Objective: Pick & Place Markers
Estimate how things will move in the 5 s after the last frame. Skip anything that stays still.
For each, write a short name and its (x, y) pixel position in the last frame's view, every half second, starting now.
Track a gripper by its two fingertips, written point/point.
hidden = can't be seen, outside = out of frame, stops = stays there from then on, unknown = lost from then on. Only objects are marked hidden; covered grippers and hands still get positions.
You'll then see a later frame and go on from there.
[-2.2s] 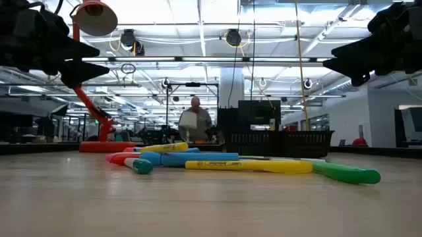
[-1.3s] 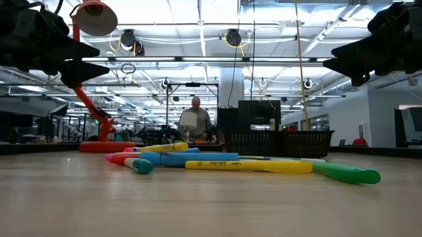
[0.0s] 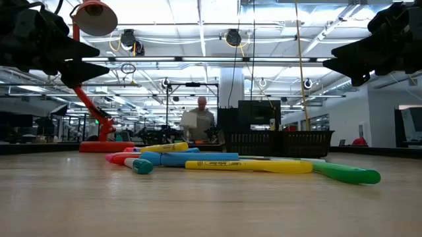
robot's right gripper: (335, 71)/(328, 79) (335, 71)/(328, 79) (335, 71)/(328, 79) (335, 71)/(328, 79) (335, 71)/(328, 79) (335, 71)/(328, 79) (335, 70)/(328, 80) (332, 44)/(326, 60) (298, 51)/(295, 63) (251, 130)/(250, 126) (251, 143)/(252, 138)

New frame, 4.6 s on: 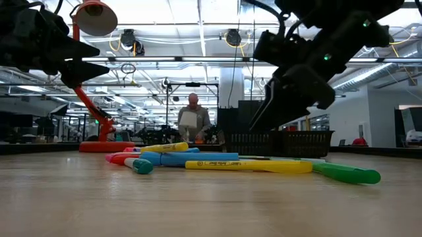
white marker with lime green cap: (277, 159) (277, 159) (277, 159) (275, 159) (271, 159) (268, 159) (260, 149) (255, 111) (274, 115) (289, 106) (296, 112)
robot's right gripper: (248, 137)/(248, 132) (253, 144)/(254, 140) (259, 149)/(260, 145) (266, 168)/(266, 160) (269, 175)/(269, 168) (272, 175)/(272, 174) (269, 154)/(268, 154) (266, 116)/(265, 116) (282, 119)/(282, 119) (293, 102)/(294, 102) (302, 118)/(303, 118)

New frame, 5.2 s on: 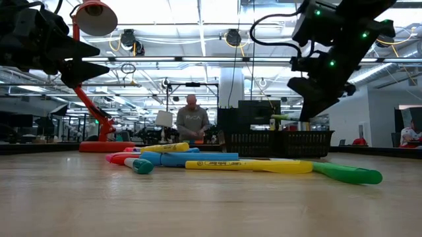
white marker with blue cap: (247, 160) (247, 160) (247, 160) (247, 160) (247, 160) (247, 160) (245, 160) (243, 160) (240, 160) (239, 156) (240, 126)
robot's right gripper: (301, 121)/(302, 120) (300, 123)/(301, 123) (299, 123)/(302, 122) (288, 118)/(291, 117) (254, 83)/(255, 84) (256, 137)/(253, 135) (258, 148)/(256, 144) (258, 171)/(257, 165) (257, 181)/(257, 179) (251, 172)/(251, 171) (246, 141)/(247, 140)

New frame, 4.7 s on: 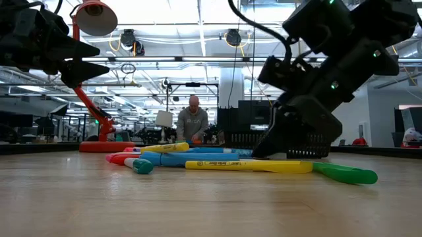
white marker with blue cap: (239, 153) (241, 107) (274, 91) (299, 104) (302, 116) hidden hidden hidden hidden hidden hidden
robot's right gripper: (249, 159)/(249, 158) (245, 118)/(245, 118) (282, 85)/(283, 86) (303, 111)/(305, 111) (305, 119)/(307, 119) (302, 119)/(306, 119) (287, 106)/(291, 106) (248, 9)/(246, 25) (220, 129)/(222, 125) (228, 147)/(228, 142) (244, 168)/(244, 163)

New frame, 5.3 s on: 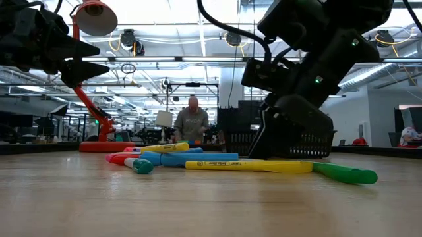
white marker with black cap: (219, 159) (218, 159) (208, 139) (220, 118) (265, 85) (290, 99) (315, 113) (303, 118) (299, 128) hidden hidden
robot's right gripper: (250, 172)/(250, 168) (250, 174)/(250, 173) (236, 149)/(236, 149) (242, 125)/(242, 125) (282, 91)/(283, 91) (309, 98)/(310, 98) (321, 114)/(323, 114) (315, 121)/(316, 120) (311, 131)/(313, 130) (306, 125)/(310, 123) (255, 73)/(258, 75)

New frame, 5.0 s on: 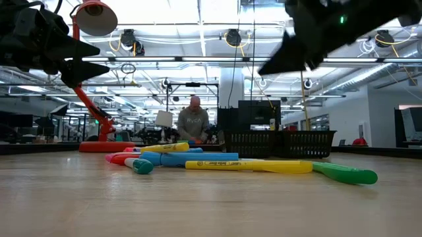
pale green marker: (223, 161) (223, 161) (223, 161) (222, 161) (221, 161) (220, 161) (226, 159) (241, 123) (258, 82) (278, 109) (293, 130)
yellow highlighter: (164, 148) (164, 148) (164, 148) (160, 148) (153, 148) (147, 148) stops
blue highlighter: (189, 159) (189, 159) (189, 159) (186, 159) (180, 159) (175, 159) stops
robot's right gripper: (255, 73)/(258, 75) (229, 55)/(231, 62) (227, 144)/(227, 137) (246, 167)/(244, 160) (232, 172)/(232, 167) (232, 180)/(231, 178) (233, 175)/(233, 174) (228, 126)/(228, 126) (264, 87)/(265, 87) (302, 117)/(303, 117) (297, 132)/(299, 131)

